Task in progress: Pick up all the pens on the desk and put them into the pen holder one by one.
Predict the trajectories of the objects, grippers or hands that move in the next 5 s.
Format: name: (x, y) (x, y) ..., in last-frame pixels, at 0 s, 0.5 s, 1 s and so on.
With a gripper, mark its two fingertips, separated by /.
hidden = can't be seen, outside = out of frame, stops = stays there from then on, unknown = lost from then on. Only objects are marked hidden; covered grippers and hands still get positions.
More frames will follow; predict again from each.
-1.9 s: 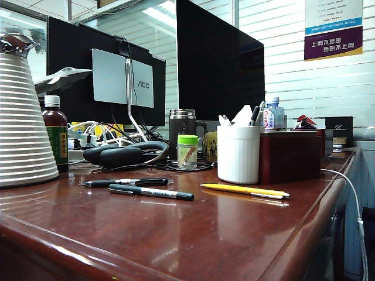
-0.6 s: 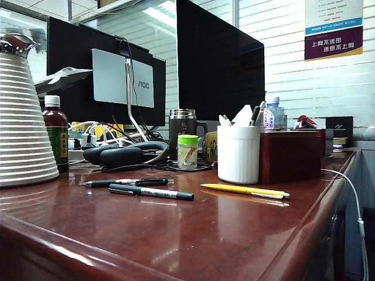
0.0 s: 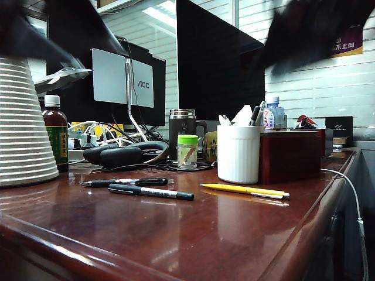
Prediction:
yellow pen: (245, 191) (245, 191) (245, 191) (246, 191) (221, 99) (217, 34) (221, 68) (225, 95) (226, 110) (224, 129) (224, 132)
robot's left gripper: (80, 71)/(118, 50) (94, 113)/(135, 100) (90, 113)/(131, 103) (90, 113)/(131, 104) (90, 113)/(131, 104) (90, 113)/(131, 104) (83, 118)/(125, 113) (81, 138)/(123, 136) (77, 143)/(120, 142) (76, 144)/(119, 143) (80, 138)/(122, 139)
robot's right gripper: (250, 87)/(271, 90) (237, 175)/(255, 170) (228, 197)/(246, 190) (240, 197)/(242, 196) (208, 103)/(211, 104) (214, 5)/(217, 6) (214, 71)/(218, 72) (220, 91)/(223, 92) (224, 106)/(228, 107) (217, 102)/(230, 104) (219, 76)/(232, 79)

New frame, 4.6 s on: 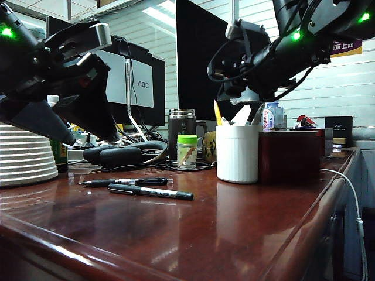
black capped pen with white label: (151, 192) (151, 192) (151, 192) (151, 192) (151, 192) (151, 192) (135, 191) (196, 63) (230, 56) (240, 91) (239, 112)
robot's left gripper: (76, 144)/(119, 143) (86, 132)/(126, 133) (126, 144)/(148, 158) (130, 176)/(135, 202) (141, 176)/(144, 203) (156, 180)/(161, 205) (148, 199)/(149, 201) (199, 61)/(202, 60) (235, 47)/(238, 44) (241, 85)/(244, 83) (242, 103)/(254, 97)
robot's right gripper: (217, 99)/(230, 102) (222, 50)/(236, 53) outside outside (274, 2)/(294, 6) (279, 6)/(298, 10) (279, 2)/(299, 6) (279, 1)/(299, 5) outside outside outside

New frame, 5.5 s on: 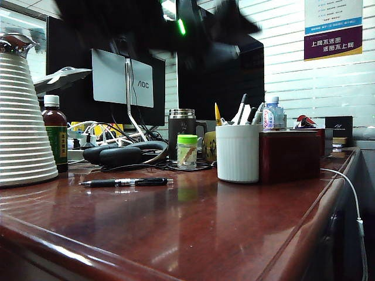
black retractable pen: (126, 183) (126, 183) (126, 183) (126, 183) (126, 183) (134, 166) (172, 76) (222, 59) (239, 85) (240, 96) (245, 109)
robot's left gripper: (239, 51)/(266, 29) (154, 128)/(175, 132) (116, 176)/(131, 194) (99, 181)/(112, 192) (116, 185)/(129, 194) (130, 188)/(132, 189) (179, 70)/(181, 68) (222, 61)/(225, 59) (242, 88)/(245, 86) (241, 83)/(244, 80) (244, 102)/(248, 99)

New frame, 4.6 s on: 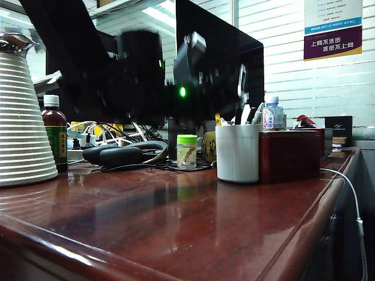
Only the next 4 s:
black retractable pen: (240, 98) (246, 111) (251, 124) stops
robot's left gripper: (242, 96)/(246, 94) (241, 105)/(253, 98) (241, 87)/(258, 75) outside outside outside (16, 80)/(18, 79) (13, 123)/(15, 122) (4, 123)/(6, 122)

